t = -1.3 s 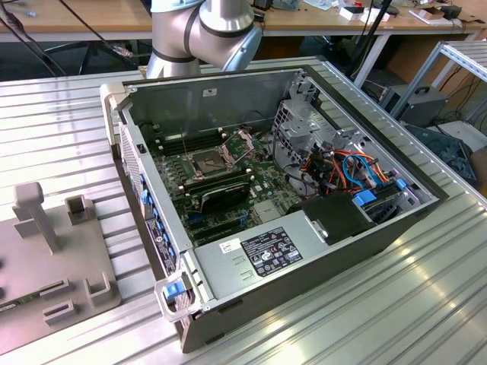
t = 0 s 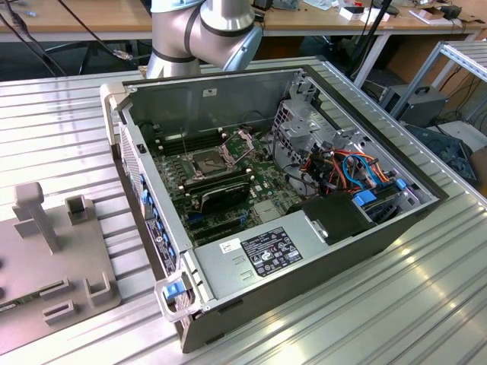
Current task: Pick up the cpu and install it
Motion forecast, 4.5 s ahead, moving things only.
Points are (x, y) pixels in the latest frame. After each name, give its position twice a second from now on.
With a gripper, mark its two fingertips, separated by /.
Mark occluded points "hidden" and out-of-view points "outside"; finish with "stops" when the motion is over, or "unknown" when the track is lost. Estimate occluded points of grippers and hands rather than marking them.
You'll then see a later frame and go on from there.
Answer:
gripper: outside outside outside outside outside outside outside outside outside (12, 173)/outside

